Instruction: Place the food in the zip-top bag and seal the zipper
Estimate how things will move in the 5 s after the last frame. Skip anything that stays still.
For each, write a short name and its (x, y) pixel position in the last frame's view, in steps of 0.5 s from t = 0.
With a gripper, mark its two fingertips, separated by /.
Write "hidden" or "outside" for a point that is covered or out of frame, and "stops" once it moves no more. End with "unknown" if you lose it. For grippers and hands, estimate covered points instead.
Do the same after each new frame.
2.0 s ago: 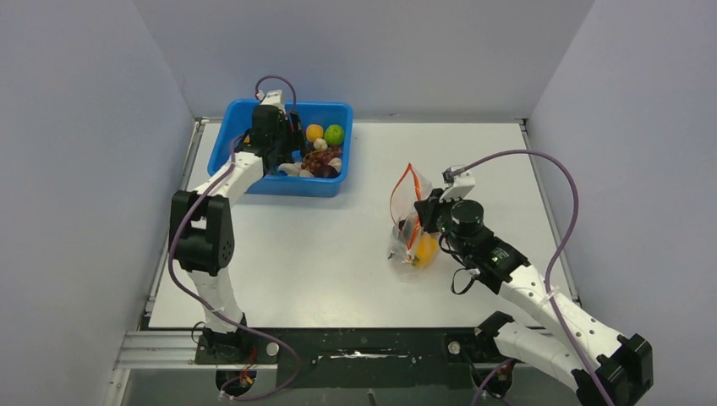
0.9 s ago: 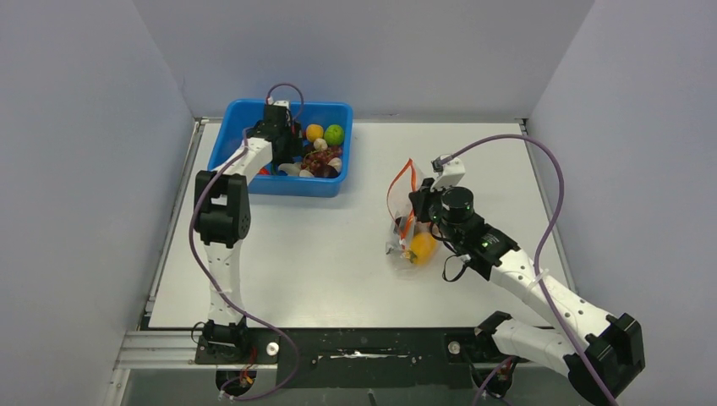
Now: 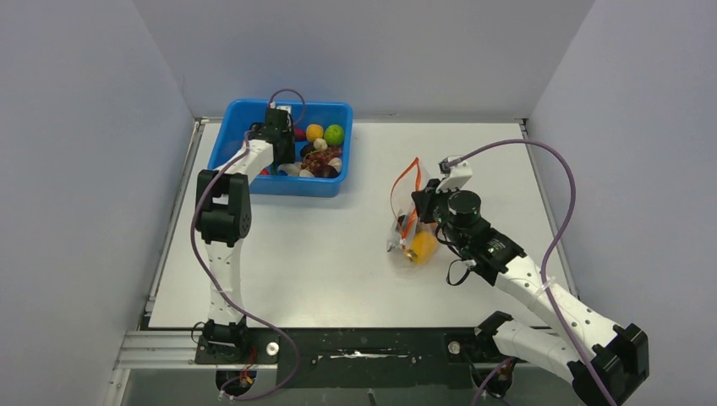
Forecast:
black grape bunch: (281, 156) (280, 156) (280, 156) (280, 156) (280, 156) (281, 153) (283, 142) (293, 141) (307, 140) (335, 155) (366, 175)
robot's left gripper: (281, 158)/(289, 158) (280, 145)/(288, 145) (272, 140)/(292, 139) (273, 156)/(291, 156) (280, 151)/(287, 151) (281, 148)/(288, 148) (280, 131)/(287, 131) (290, 126)/(296, 126) (301, 121)/(307, 121) (332, 143)/(337, 143) (363, 161)/(366, 162)
robot's right gripper: (414, 193)/(416, 193) (414, 193)/(416, 192) (413, 193)/(415, 192) (413, 193)/(415, 192) (413, 192)/(416, 191) (413, 192)/(416, 191) (413, 192)/(415, 191) (411, 192)/(414, 192) (408, 191)/(410, 191) (398, 193)/(400, 192) (398, 192)/(400, 191)

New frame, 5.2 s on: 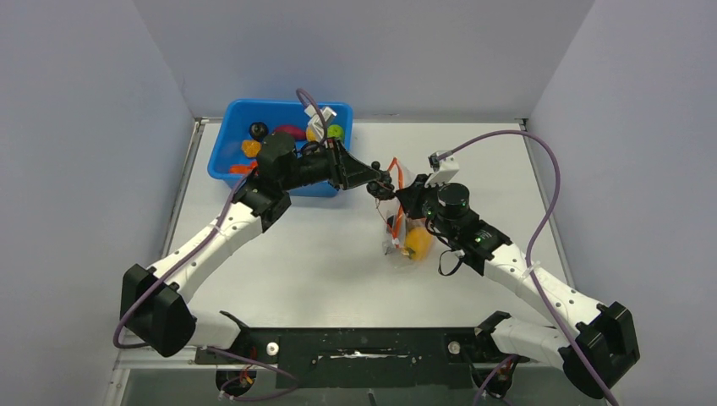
clear zip-top bag with orange zipper: (403, 213) (397, 211) (389, 209) (386, 212) (389, 214) (391, 213) (398, 217) (403, 219) stops
black grape bunch: (380, 185) (380, 196) (378, 205) (377, 211) (377, 213) (382, 212) (391, 216) stops
robot's left gripper: (376, 171)/(379, 172) (381, 187)/(384, 187) (381, 189)/(385, 189) (381, 198)/(386, 199) (374, 194)/(389, 196) (356, 175)/(374, 179) (300, 147)/(319, 147) (290, 135)/(313, 135) (292, 129)/(310, 128) (301, 129)/(319, 129) (307, 129)/(320, 129)
robot's right gripper: (398, 192)/(400, 191) (394, 189)/(396, 189) (390, 190)/(392, 189) (383, 192)/(385, 192) (386, 191)/(388, 190) (395, 191)/(397, 191) (406, 195)/(408, 195) (410, 196)/(412, 195) (412, 197)/(414, 197) (409, 194)/(411, 193) (407, 193)/(409, 193)

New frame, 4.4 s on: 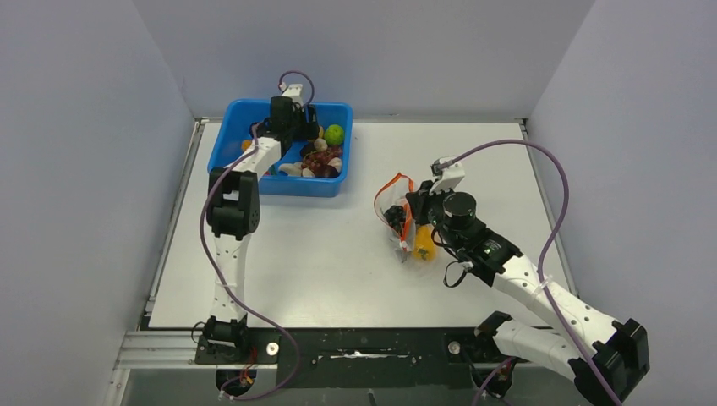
round yellow-orange fruit: (315, 132) (315, 132) (312, 130) (309, 128) (306, 126) (305, 127) (318, 143) (345, 168) (372, 188) (388, 203) (394, 212)
robot's left gripper: (299, 129)/(318, 129) (307, 130)/(320, 130) (306, 129)/(320, 128) (303, 131)/(316, 131) (296, 124)/(310, 123) (292, 125)/(306, 123) (304, 141)/(317, 139) (334, 166)/(345, 164) (366, 182)/(374, 181) (383, 204)/(391, 202) (384, 207)/(396, 205)

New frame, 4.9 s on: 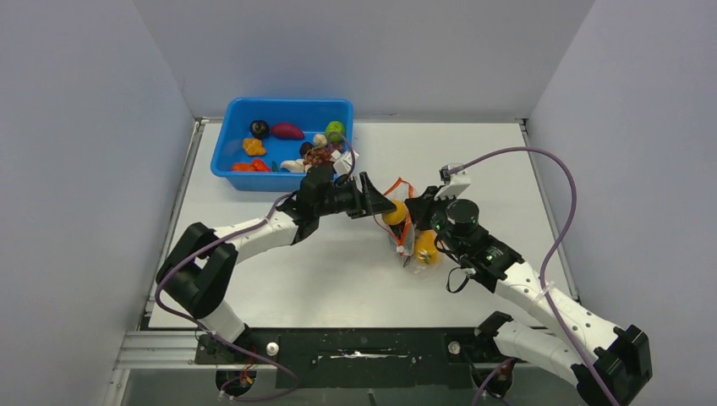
clear zip-top bag with orange zipper: (408, 224) (408, 224) (408, 224) (403, 219) (396, 211) (393, 209) (392, 212) (401, 217) (406, 219) stops
black grape bunch: (398, 223) (397, 224) (397, 224) (394, 220) (390, 213) (387, 211) (386, 213) (397, 222) (403, 223) stops
round yellow-orange fruit: (394, 212) (395, 213) (395, 213) (400, 213) (407, 213) (406, 213) (405, 215) (412, 218) (416, 219) stops
robot's left gripper: (385, 208)/(395, 206) (378, 202)/(392, 202) (369, 197)/(385, 200) (383, 194)/(384, 195) (383, 183)/(384, 183) (375, 178)/(380, 179) (328, 153)/(349, 154) (292, 138)/(312, 138) (300, 133)/(313, 132) (309, 138)/(324, 138) (310, 139)/(326, 140)

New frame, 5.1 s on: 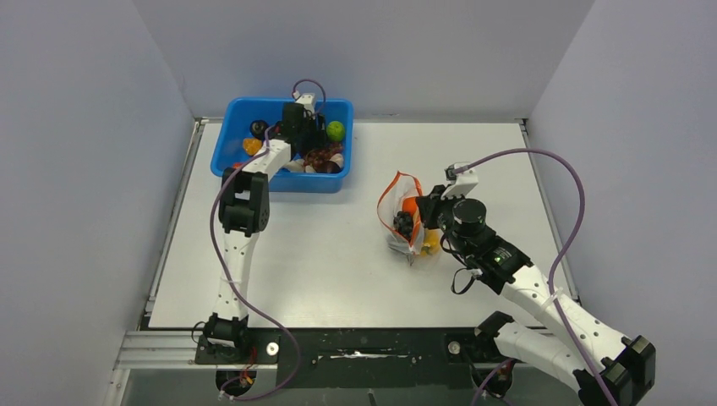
small white garlic bulb: hidden hidden hidden hidden hidden (358, 160) (377, 187) (388, 201) (394, 227) stops
robot's left gripper: (311, 139)/(327, 139) (313, 138)/(324, 139) (310, 138)/(321, 139) (305, 133)/(317, 133) (324, 129)/(337, 129) (352, 150)/(363, 151) (379, 183)/(387, 185) (385, 194)/(393, 195) (386, 200)/(398, 202) (381, 194)/(394, 197) (368, 179)/(382, 185)

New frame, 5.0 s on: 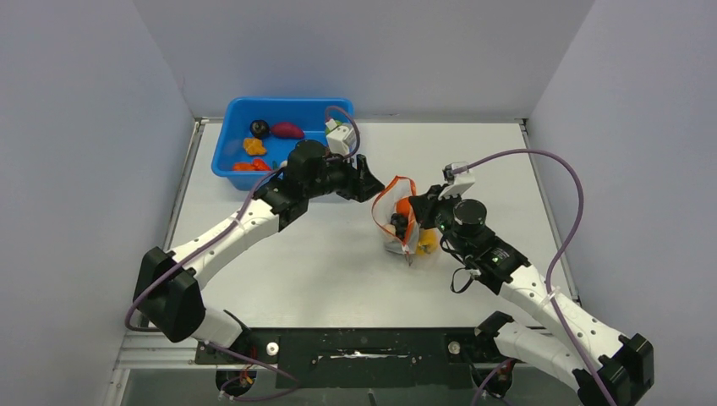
round green fruit: (335, 131) (335, 131) (335, 131) (335, 131) (335, 131) (334, 130) (333, 128) (327, 130) (316, 119) (324, 139) (358, 160)
robot's left gripper: (369, 180)/(383, 186) (344, 170)/(363, 176) (309, 146)/(325, 146) (306, 124)/(326, 124) (320, 126)/(338, 126) (324, 128)/(341, 128) (322, 127)/(338, 127) (316, 131)/(332, 130) (304, 121)/(321, 118) (310, 139)/(326, 136) (347, 155)/(360, 155)

